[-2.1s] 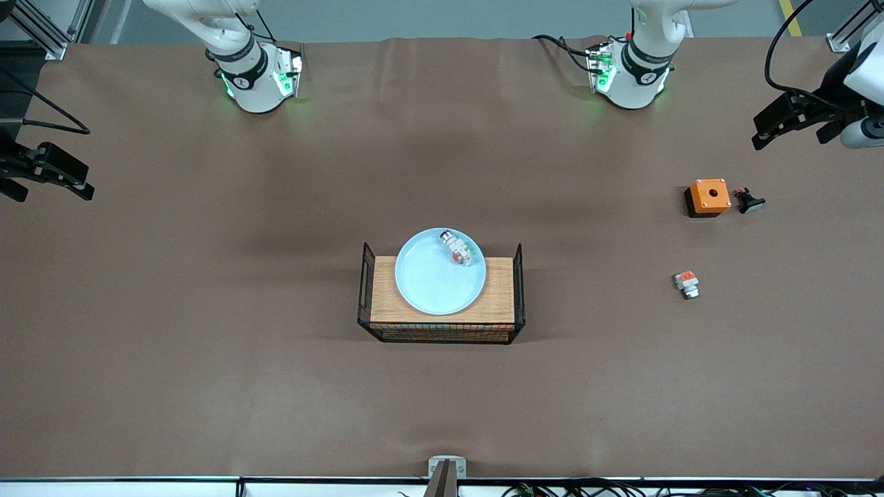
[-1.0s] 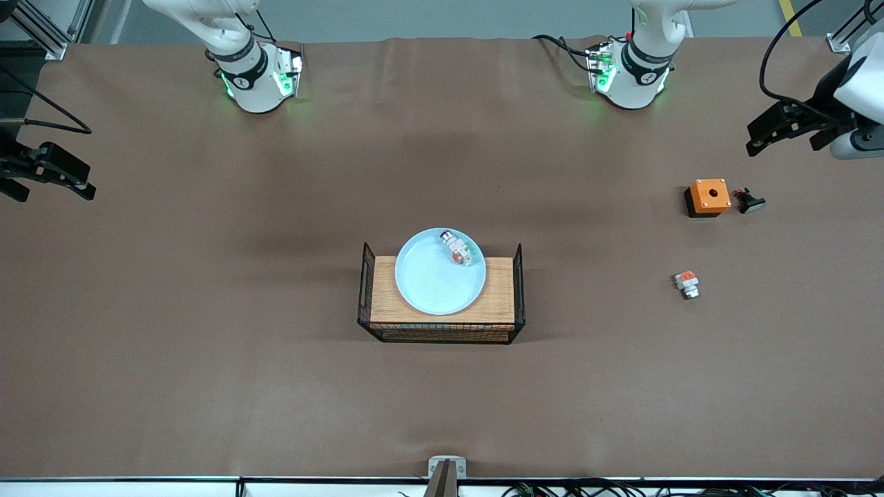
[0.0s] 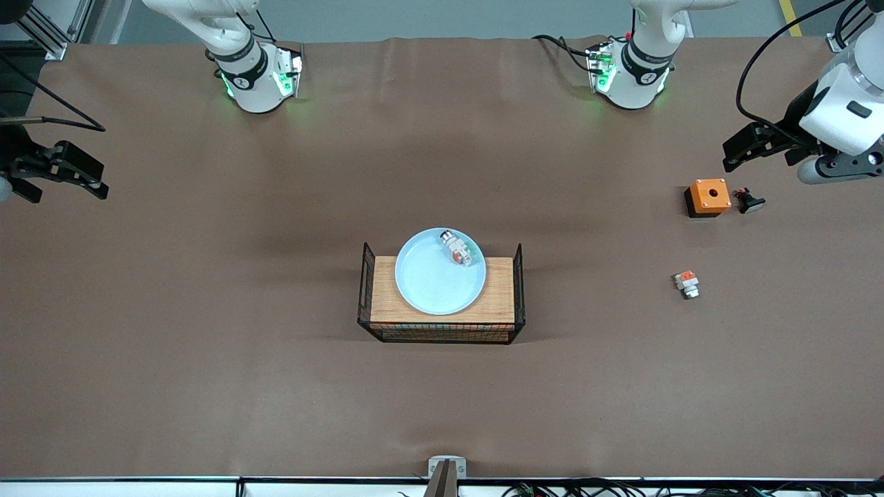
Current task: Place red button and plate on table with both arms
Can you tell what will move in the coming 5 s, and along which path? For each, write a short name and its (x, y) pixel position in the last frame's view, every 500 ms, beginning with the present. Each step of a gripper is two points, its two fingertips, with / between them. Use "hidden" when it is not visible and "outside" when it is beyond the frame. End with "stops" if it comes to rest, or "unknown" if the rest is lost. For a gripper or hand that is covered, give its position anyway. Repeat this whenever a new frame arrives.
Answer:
robot's left gripper: (728, 167)/(785, 161) (724, 167)/(781, 162) (724, 168)/(781, 162) (724, 168)/(780, 162) (719, 169)/(774, 162) (706, 172)/(759, 165) (631, 199)/(680, 186) (534, 238)/(580, 227) (458, 274)/(500, 262) (434, 277)/(471, 267) (440, 268)/(475, 258)
robot's right gripper: (42, 197)/(103, 194) (56, 197)/(117, 193) (82, 194)/(141, 193) (102, 186)/(159, 190) (107, 184)/(163, 188) (114, 180)/(170, 186) (157, 168)/(210, 179) (177, 163)/(229, 174) (189, 162)/(241, 174) (220, 161)/(271, 177) (249, 165)/(299, 180)

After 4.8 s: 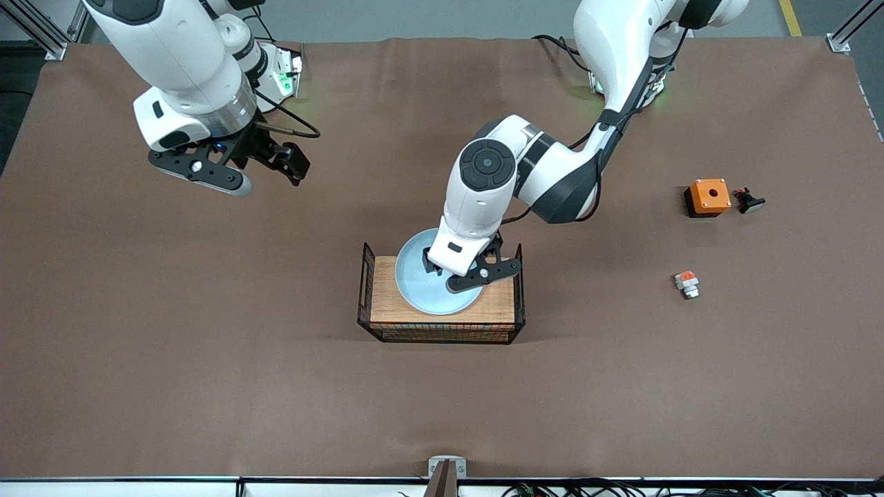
red push button with white body: hidden hidden hidden hidden (625, 252) (730, 293) (711, 305) (671, 306) (658, 309) stops
robot's left gripper: (439, 271)/(475, 261) (437, 261)/(469, 251) (448, 258)/(462, 253) (474, 262)/(489, 255) (619, 263)/(636, 257) (722, 302)/(738, 298) (704, 314)/(718, 311) (663, 316)/(675, 311) (653, 318)/(668, 310) (680, 325)/(716, 307) (753, 294)/(798, 275)
robot's right gripper: (246, 164)/(296, 180) (250, 167)/(300, 182) (262, 166)/(309, 184) (307, 162)/(347, 188) (389, 167)/(415, 200) (422, 183)/(435, 219) (425, 197)/(435, 233) (425, 206)/(435, 239) (428, 216)/(435, 238) (429, 227)/(431, 232) (432, 230)/(432, 231)

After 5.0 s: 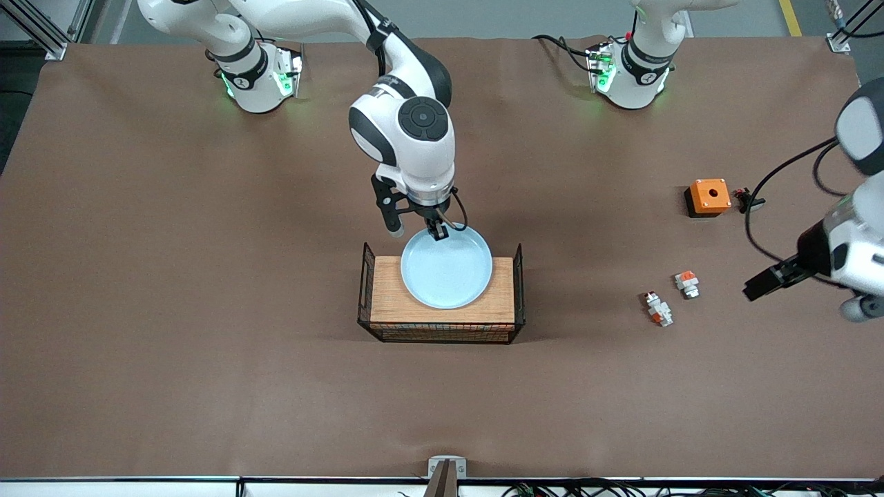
light blue plate: (446, 266) (454, 257) (439, 212) (339, 210) (244, 229) (209, 250) (209, 263) (210, 277) (212, 281) stops
robot's left gripper: (750, 296)/(794, 277) (784, 233)/(837, 218) (793, 188)/(852, 177) (786, 162)/(847, 154) (777, 153)/(838, 146) (770, 150)/(831, 144) (762, 156)/(823, 151) (752, 160)/(812, 156) stops
robot's right gripper: (432, 230)/(432, 231) (439, 219)/(439, 220) (420, 171)/(421, 172) (300, 167)/(301, 167) (181, 208)/(182, 209) (128, 263)/(129, 263) (147, 280)/(148, 280) (164, 280)/(165, 280) (176, 285)/(178, 285) (161, 290)/(182, 290) (140, 277)/(179, 280)

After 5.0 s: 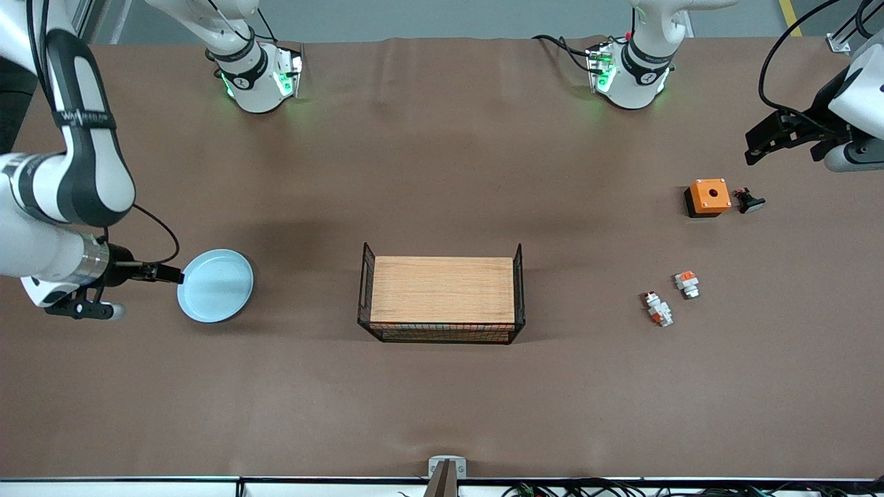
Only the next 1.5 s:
robot's right gripper: (140, 274)/(179, 278) (104, 230)/(150, 232) (44, 181)/(99, 184) (22, 188)/(78, 192)

